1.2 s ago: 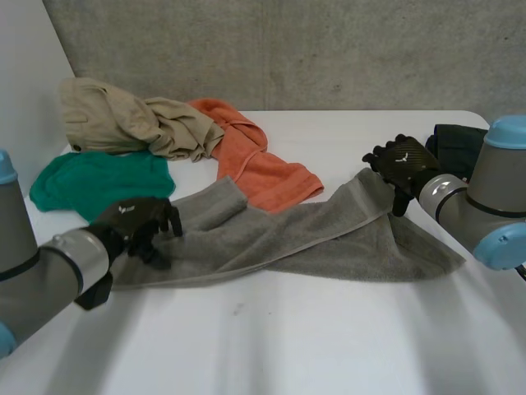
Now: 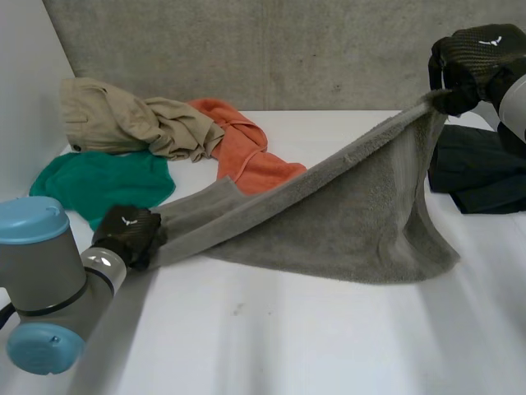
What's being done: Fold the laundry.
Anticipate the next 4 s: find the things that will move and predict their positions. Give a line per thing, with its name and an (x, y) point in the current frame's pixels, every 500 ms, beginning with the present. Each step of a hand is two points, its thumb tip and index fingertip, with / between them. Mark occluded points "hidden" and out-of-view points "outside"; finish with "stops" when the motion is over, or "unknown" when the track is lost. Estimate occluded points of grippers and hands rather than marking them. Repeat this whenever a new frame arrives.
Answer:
gray towel: (322, 211) (298, 225) (278, 237) (278, 237) (279, 236) (290, 234) (300, 236) (295, 190) (292, 64)
left robot hand: (145, 266)/(161, 239) (142, 278)/(158, 244) (140, 284)/(157, 246) (144, 274)/(162, 239) (150, 271)/(165, 238) (146, 245)/(156, 222) (135, 196)/(140, 180) (134, 147)/(137, 130) (136, 76)/(136, 58)
right robot hand: (437, 105)/(436, 90) (440, 162)/(434, 149) (440, 211)/(431, 198) (437, 220)/(428, 206) (438, 226)/(428, 212) (450, 223)/(440, 209) (474, 208)/(465, 196) (484, 166)/(476, 151) (482, 74)/(475, 56)

